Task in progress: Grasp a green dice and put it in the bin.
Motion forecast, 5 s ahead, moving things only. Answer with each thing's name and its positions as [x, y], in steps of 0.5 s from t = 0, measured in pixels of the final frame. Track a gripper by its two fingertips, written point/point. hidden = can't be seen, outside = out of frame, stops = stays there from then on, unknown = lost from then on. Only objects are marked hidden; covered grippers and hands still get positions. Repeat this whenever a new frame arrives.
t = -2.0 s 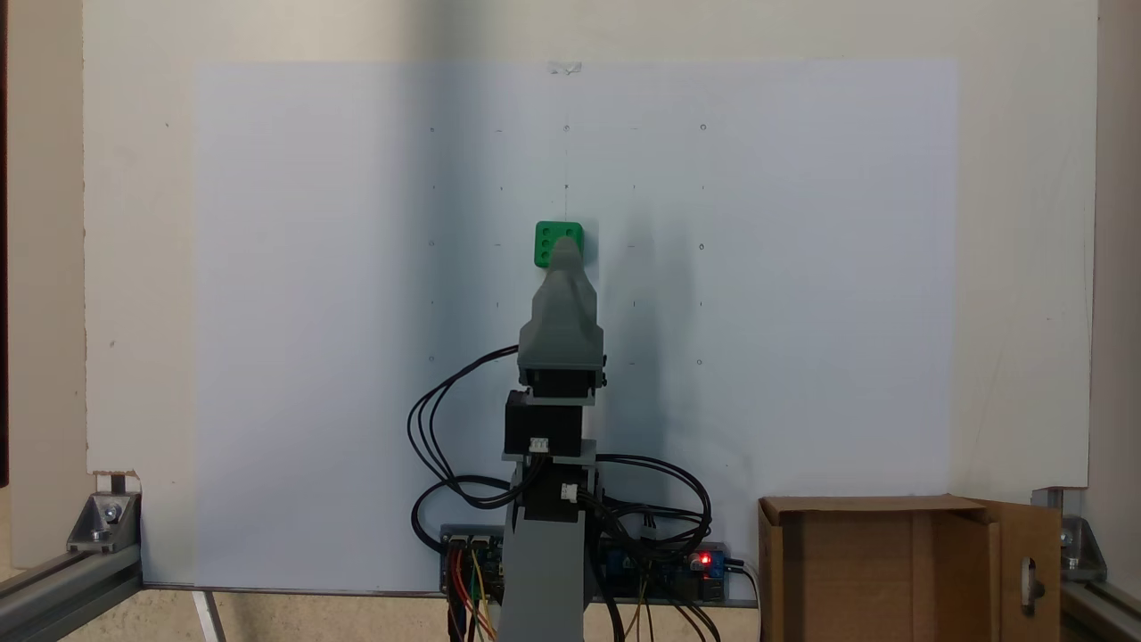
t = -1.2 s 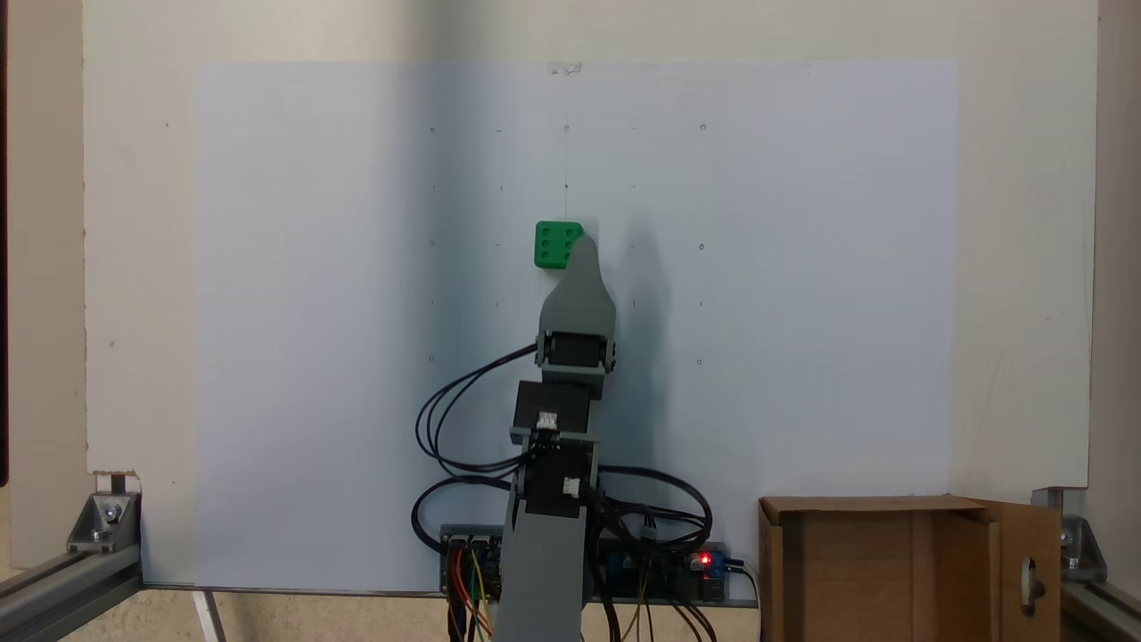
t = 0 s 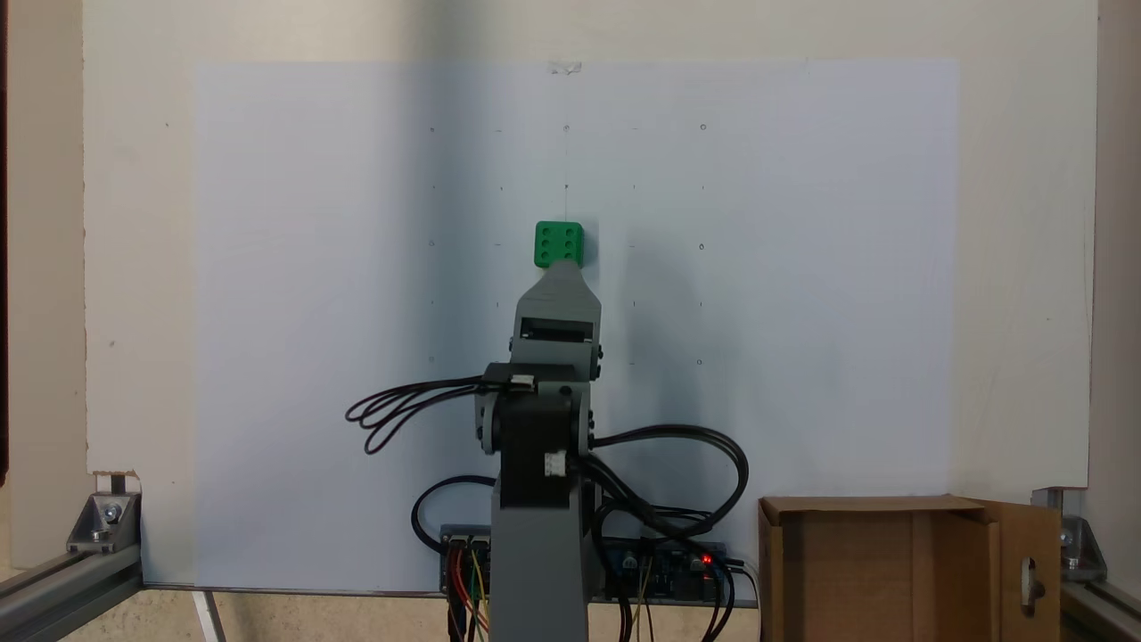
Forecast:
gripper: [561, 272]/[555, 347] [564, 229]/[552, 307] [563, 227]/[551, 304] [564, 225]/[553, 300] [564, 216]/[553, 291] [564, 204]/[553, 278] [566, 211]/[555, 282] [562, 210]/[553, 280] [563, 204]/[554, 272] stops

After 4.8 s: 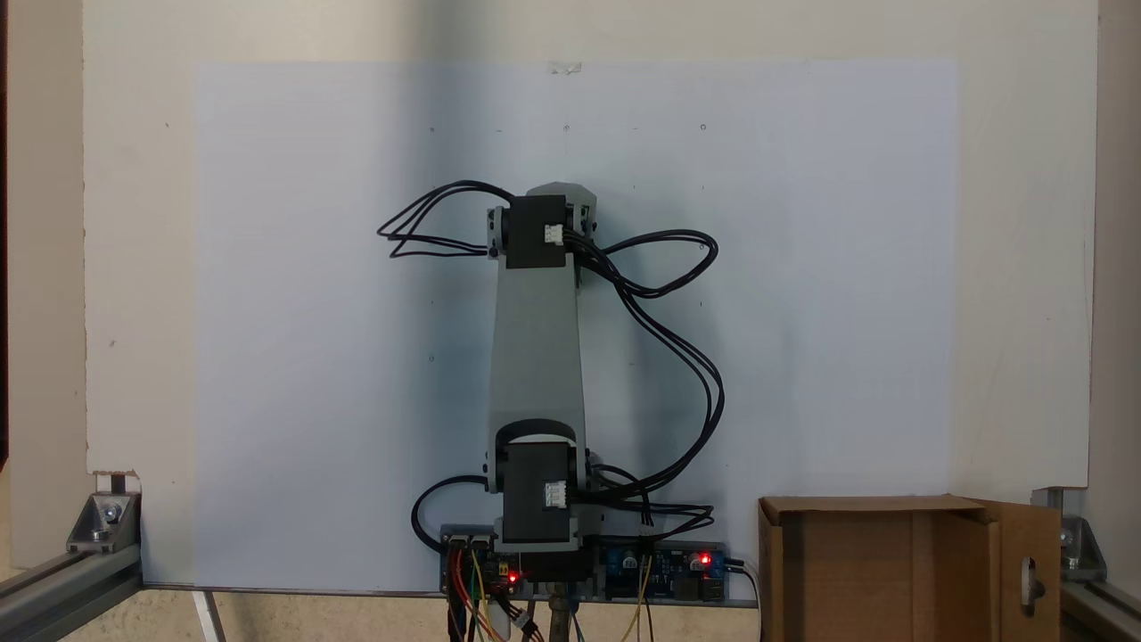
green dice: hidden hidden hidden hidden hidden hidden hidden [840, 574] [867, 577] hidden hidden
gripper: [564, 203]/[555, 267] [564, 202]/[556, 261] [562, 212]/[556, 259] [561, 223]/[557, 256] [556, 244]/[551, 280] [572, 259]/[564, 299] [792, 322]/[758, 350] [881, 545]/[836, 555] [915, 579]/[872, 584] [984, 588]/[903, 593] [1031, 575]/[937, 584]

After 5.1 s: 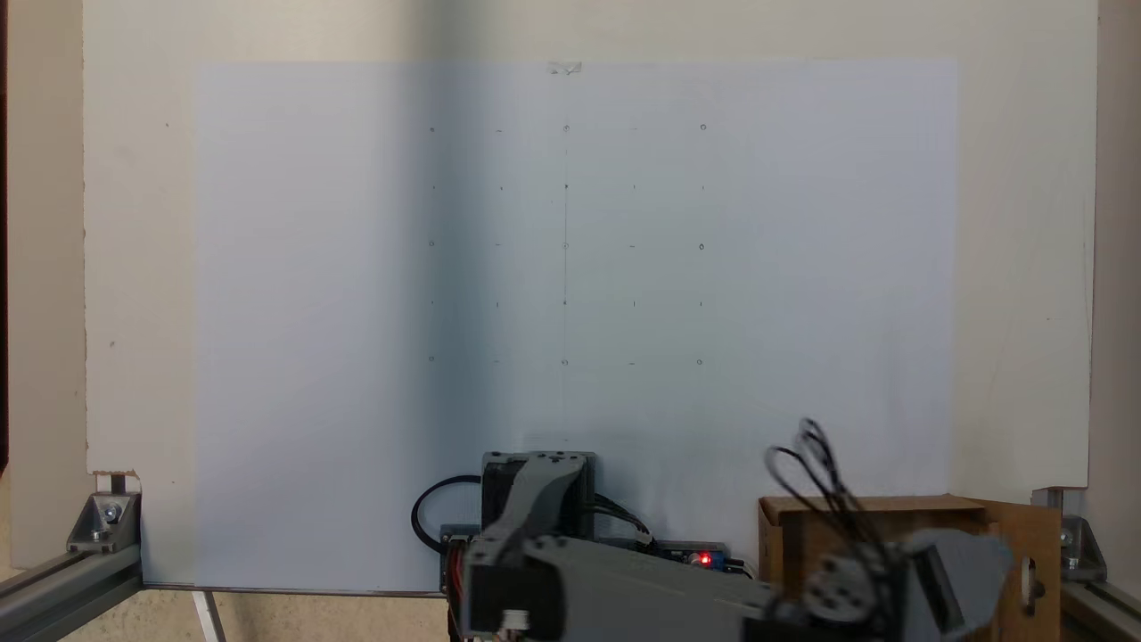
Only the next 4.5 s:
gripper: [1031, 554]/[935, 568] [831, 219]/[779, 284] [439, 87]/[472, 168] [512, 147]/[528, 213] [527, 128]/[541, 179] [555, 178]/[563, 219] [551, 217]/[561, 243] [548, 247]/[559, 254] [543, 272]/[555, 257] [545, 264]/[557, 256]

